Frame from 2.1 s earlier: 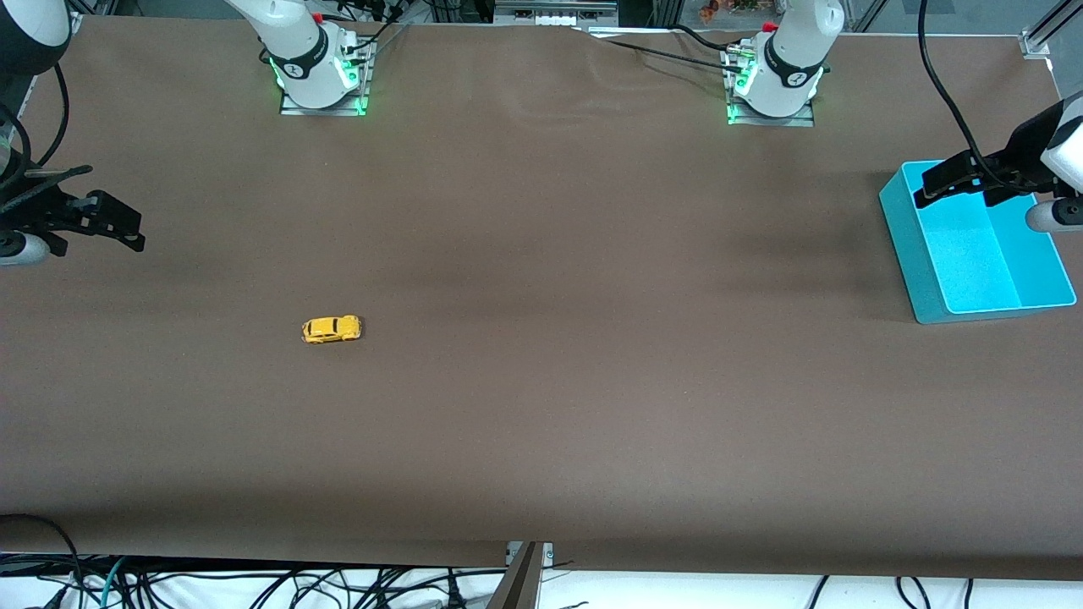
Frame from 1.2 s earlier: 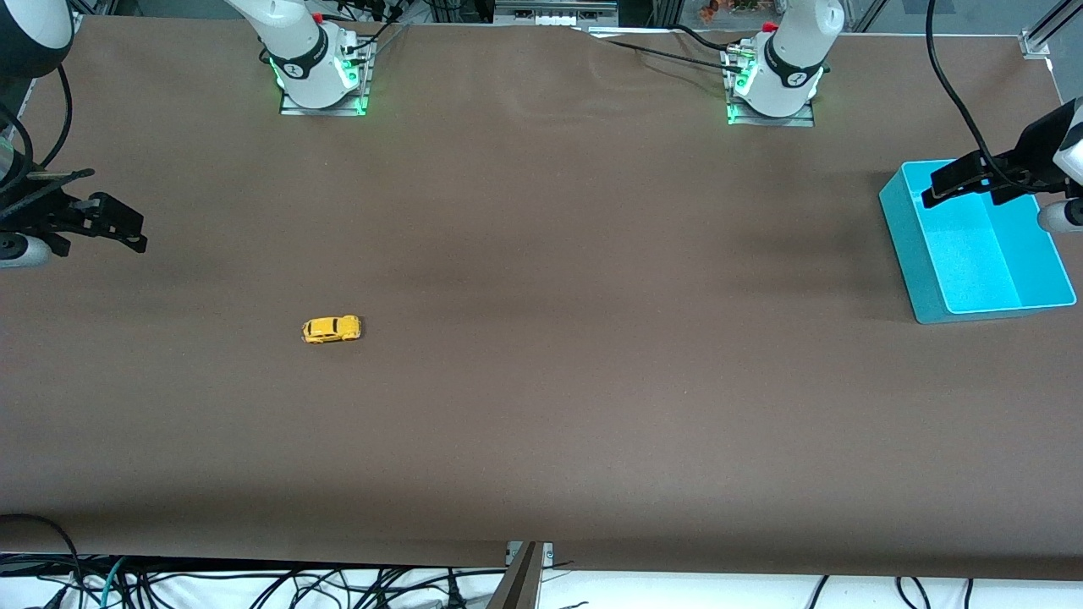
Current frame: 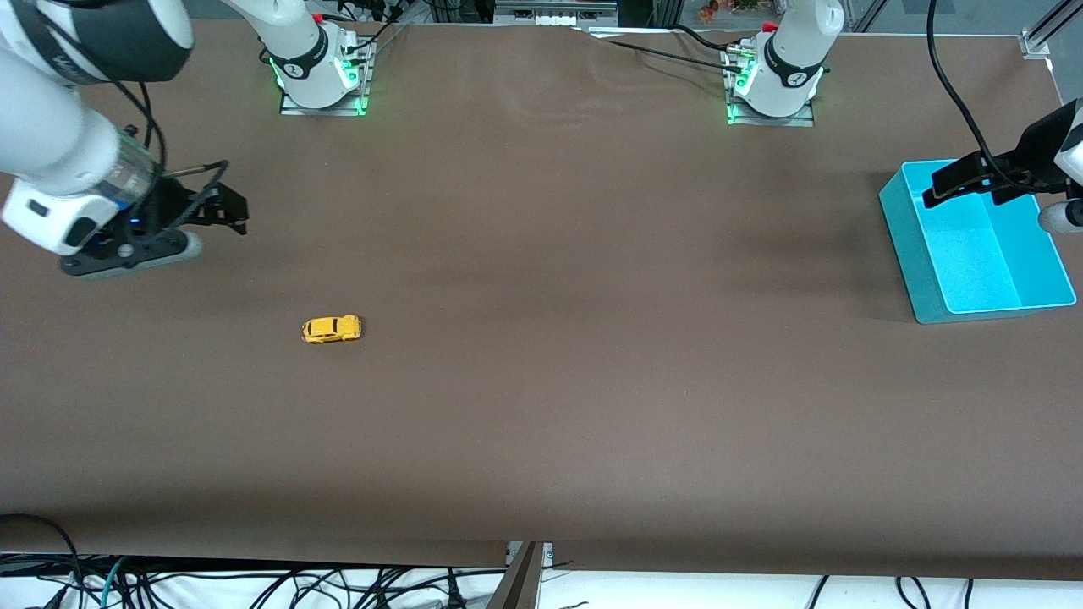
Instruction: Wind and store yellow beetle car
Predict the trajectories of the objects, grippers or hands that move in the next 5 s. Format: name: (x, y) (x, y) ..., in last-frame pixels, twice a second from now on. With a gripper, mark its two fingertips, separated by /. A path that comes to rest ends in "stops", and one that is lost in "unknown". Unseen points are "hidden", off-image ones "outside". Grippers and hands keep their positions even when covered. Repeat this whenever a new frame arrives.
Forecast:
yellow beetle toy car: (332, 328) (332, 328) (332, 328) (332, 328) (332, 328) (332, 328) (332, 328) (326, 330) (296, 333) (245, 335) (257, 334)
robot's right gripper: (173, 243)/(238, 229) (216, 244)/(272, 218) (256, 303)/(287, 259) (289, 340)/(302, 294) (307, 345)/(312, 301) (313, 347)/(315, 305) (317, 342)/(318, 315) (317, 338)/(318, 320) (280, 340)/(282, 323) (227, 342)/(230, 324) (229, 344)/(231, 325)

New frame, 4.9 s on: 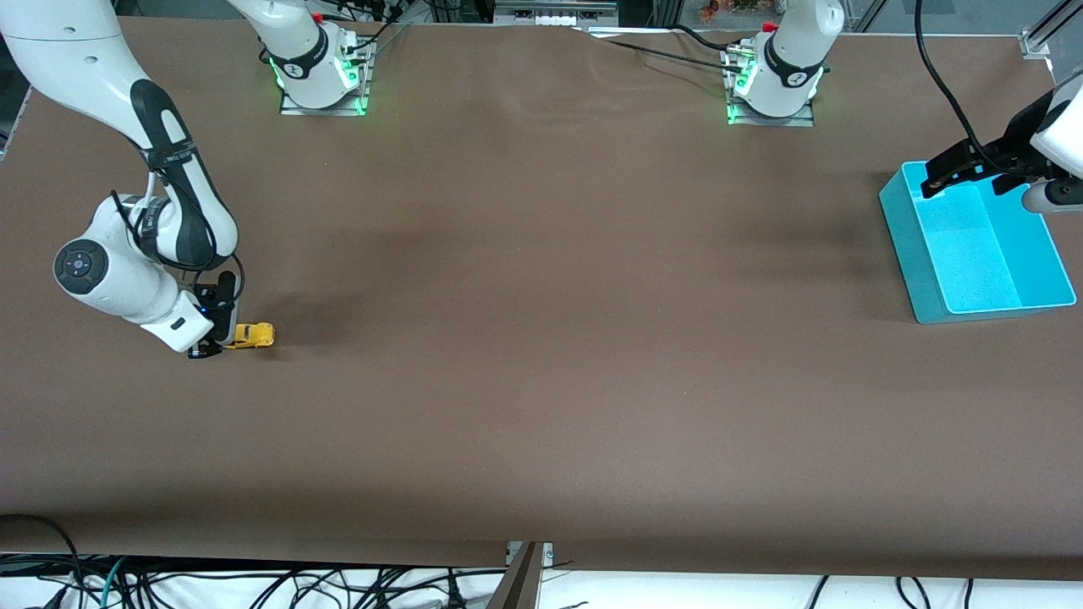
yellow beetle toy car: (245, 335) (317, 332) (550, 320) (768, 309) (874, 305) stops
robot's left gripper: (927, 191)/(991, 188) (927, 191)/(991, 188) (927, 191)/(991, 188) (927, 191)/(991, 188) (926, 191)/(991, 188) (923, 193)/(988, 190) (915, 200)/(977, 197) (890, 218)/(949, 216) (865, 243)/(914, 249) (854, 241)/(895, 263) (851, 255)/(878, 290)
robot's right gripper: (229, 342)/(231, 325) (218, 365)/(224, 323) (215, 368)/(222, 324) (210, 372)/(222, 328) (185, 369)/(215, 327) (163, 339)/(211, 309) (155, 291)/(212, 278) (113, 267)/(177, 255) (68, 270)/(137, 261) (51, 262)/(123, 253) (51, 237)/(122, 230)

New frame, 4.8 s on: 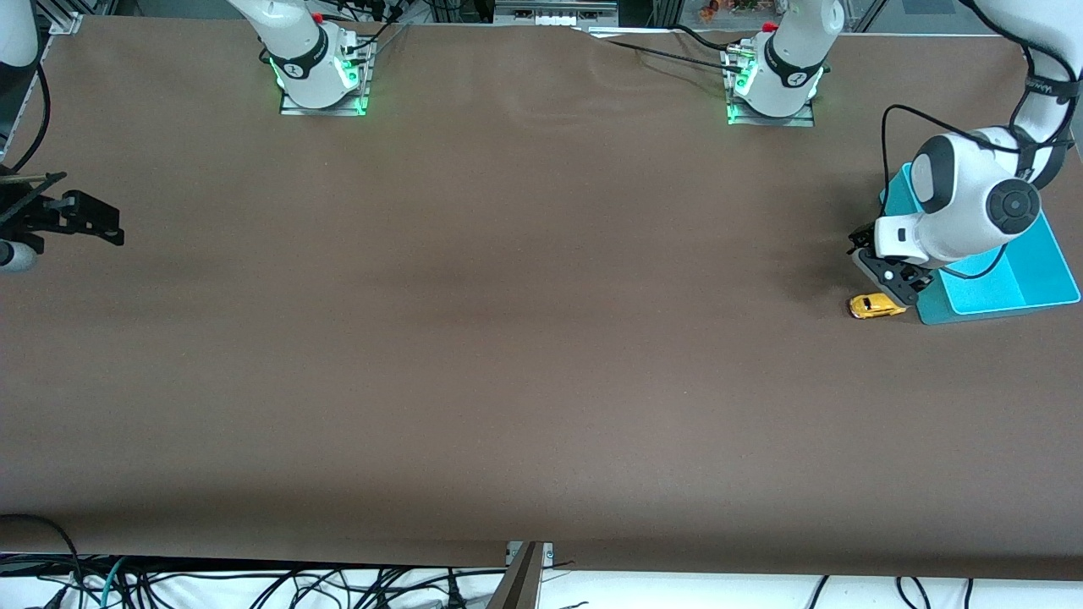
yellow beetle toy car: (877, 304) (877, 304) (877, 304) (877, 304) (878, 304) (888, 281) (911, 240) (949, 210) (943, 213) (939, 210) (936, 206)
robot's left gripper: (852, 252)/(885, 284) (859, 262)/(880, 301) (864, 275)/(884, 314) (866, 280)/(884, 319) (874, 294)/(883, 313) (884, 272)/(894, 292) (904, 225)/(915, 244) (945, 198)/(955, 218) (937, 203)/(947, 221) (934, 201)/(942, 220) (936, 196)/(940, 215)
robot's right gripper: (46, 246)/(119, 239) (63, 223)/(132, 222) stops

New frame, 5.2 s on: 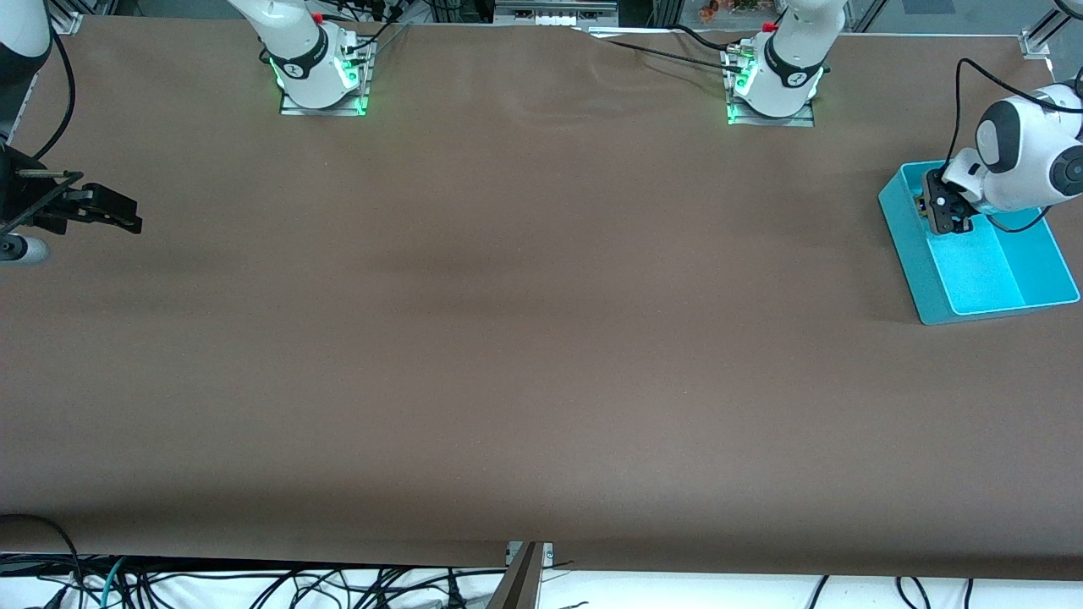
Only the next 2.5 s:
robot's left gripper: (927, 194)/(932, 215) (939, 190)/(949, 229) (974, 226)/(1000, 269) (961, 229)/(1003, 270) (935, 203)/(1000, 218) (930, 186)/(1002, 190)

